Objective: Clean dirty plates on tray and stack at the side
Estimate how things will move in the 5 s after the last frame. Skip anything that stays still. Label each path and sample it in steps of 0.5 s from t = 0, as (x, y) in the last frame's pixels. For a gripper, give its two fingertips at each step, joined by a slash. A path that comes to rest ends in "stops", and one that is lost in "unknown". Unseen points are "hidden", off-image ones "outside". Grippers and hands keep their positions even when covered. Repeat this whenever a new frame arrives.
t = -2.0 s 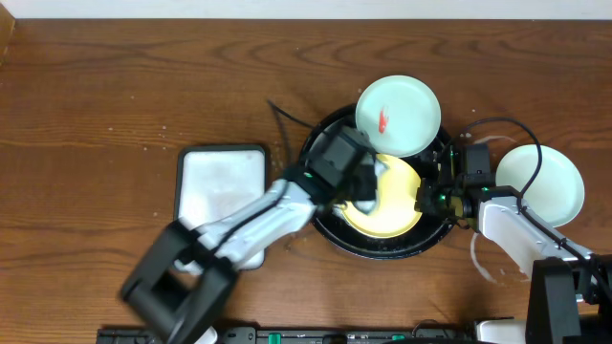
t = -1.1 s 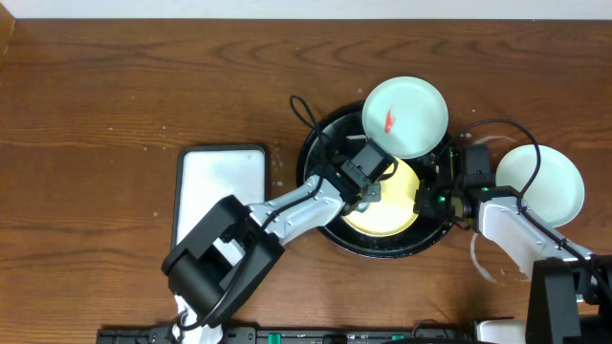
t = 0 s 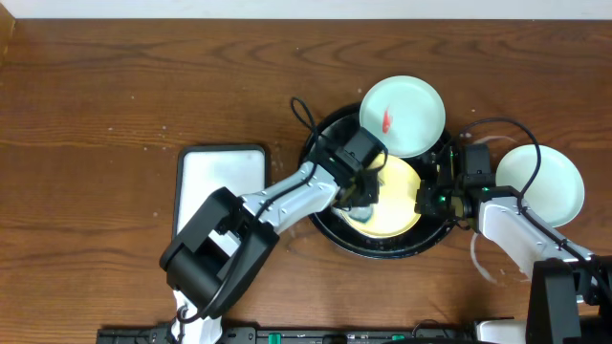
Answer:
green and yellow sponge: (361, 203) (377, 187) (378, 209) (366, 197) (362, 189) (378, 197) (367, 190) (380, 184) (391, 204) (355, 183) (287, 188)
robot's left gripper: (363, 195)/(366, 195) (382, 182)/(385, 182) (391, 211)/(394, 210) (349, 186)/(352, 185) (376, 180)/(379, 179) (394, 196)/(397, 195) (355, 182)/(358, 180) (386, 184)/(389, 183) (388, 201)/(391, 200) (352, 179)/(355, 178) (320, 147)/(323, 147)

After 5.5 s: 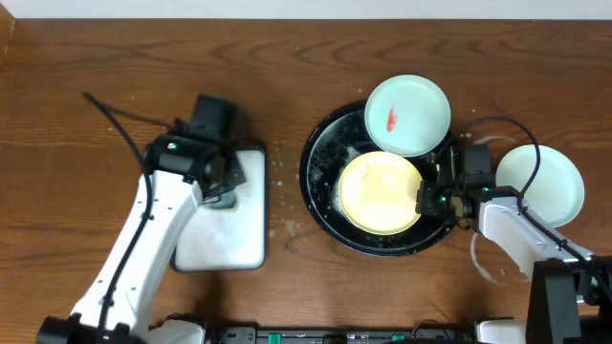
yellow plate: (381, 193) (388, 200) (389, 202) (392, 199) (398, 191) (405, 185) (398, 174) (393, 164) stops
green and yellow sponge: (223, 192) (210, 218) (215, 224) stops
robot's left gripper: (216, 180)/(219, 178) (198, 205)/(207, 201) (185, 210)/(220, 196) stops
robot's right gripper: (422, 198)/(422, 198) (437, 175)/(437, 175) (429, 196)/(443, 197) (427, 208)/(432, 209) (432, 197)/(432, 197) (449, 179)/(449, 179) (428, 161)/(428, 161) (423, 154)/(423, 154) stops

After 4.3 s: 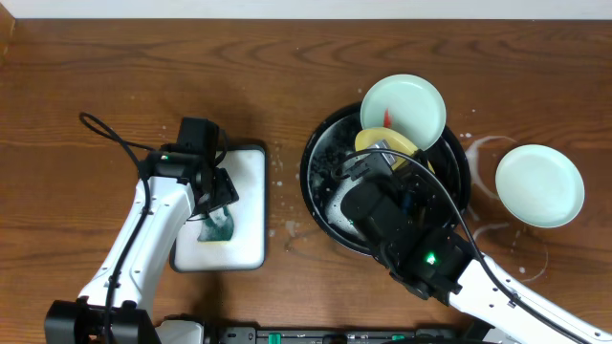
yellow plate: (395, 163) (395, 163) (395, 163) (391, 160) (404, 164) (468, 158) (517, 171) (541, 185) stops
pale green plate: (403, 115) (403, 115) (403, 115) (403, 115) (403, 115) (403, 115) (403, 115) (403, 115) (403, 115) (406, 115) (408, 155)
robot's right gripper: (419, 154)/(419, 154) (419, 154)/(419, 154) (419, 154)/(419, 154) (419, 154)/(419, 154) (432, 159)/(432, 159) (501, 166)/(501, 166) (578, 212)/(578, 212) (545, 158)/(555, 171) (429, 135)/(460, 137) (428, 136)/(446, 138) (442, 168)/(442, 168)

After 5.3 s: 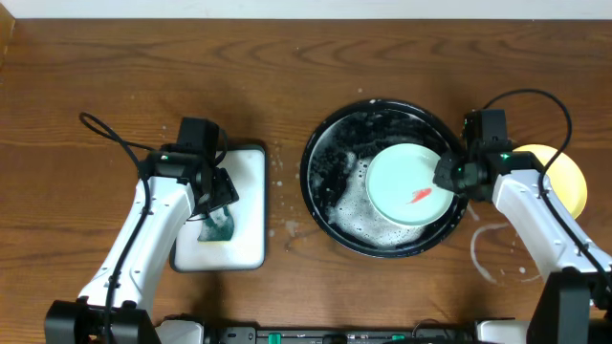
pale green plate: (409, 184) (409, 185) (408, 185) (398, 188) (383, 192) (382, 192) (381, 191) (369, 178) (367, 184) (371, 198) (370, 193)
robot's right gripper: (441, 174)/(453, 178) (394, 161)/(410, 158) (364, 204)/(377, 199) (358, 188)/(358, 188) (338, 168)/(353, 174) (385, 154)/(399, 151) (388, 161)/(397, 153) (401, 164)/(401, 164) (410, 193)/(410, 193) (403, 194)/(414, 195) (406, 182)/(406, 182)

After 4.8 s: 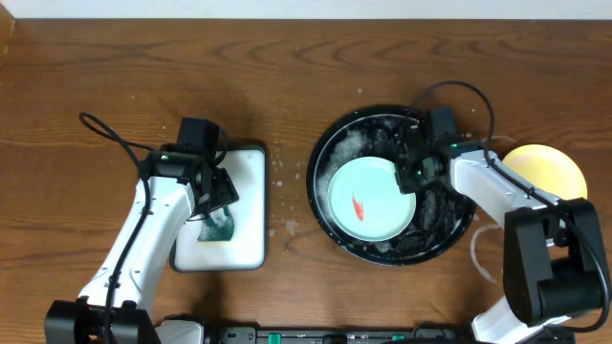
pale green plate: (372, 199) (367, 183) (369, 185) stops
green and yellow sponge: (215, 224) (215, 224) (215, 224) (215, 224) (215, 224) (215, 219) (215, 216) (271, 210) (327, 203) (357, 195) (361, 189)
robot's left gripper: (184, 211)/(221, 195) (185, 209)/(221, 193) (187, 206)/(223, 190) (187, 204)/(224, 188) (196, 209)/(225, 195) (213, 204)/(215, 203) (213, 197)/(215, 196) (252, 163)/(255, 162) (366, 169)/(369, 168) (338, 178)/(341, 178) (367, 175)/(370, 174)
robot's right gripper: (404, 179)/(404, 179) (409, 193)/(409, 193) (406, 184)/(417, 184) (411, 184)/(411, 184) stops

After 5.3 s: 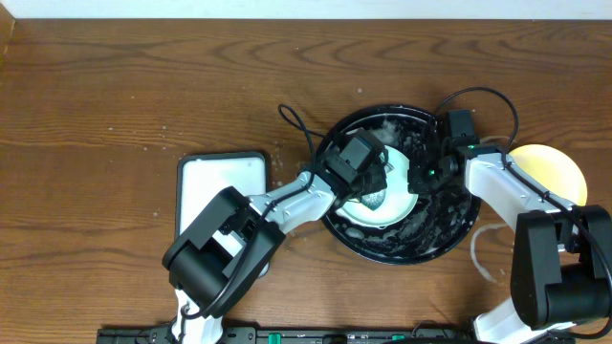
green and yellow sponge: (375, 190) (351, 198) (375, 204) (365, 195) (359, 184) (373, 188) (381, 208) (374, 193) (368, 177) (348, 172) (325, 169)
robot's left gripper: (377, 179)/(379, 178) (346, 185)/(349, 184) (392, 192)/(395, 191) (364, 181)/(366, 180) (343, 166)/(346, 166) (383, 171)/(386, 171) (376, 198)/(379, 197) (340, 171)/(343, 170) (352, 155)/(355, 155) (379, 176)/(382, 176) (338, 167)/(341, 166)

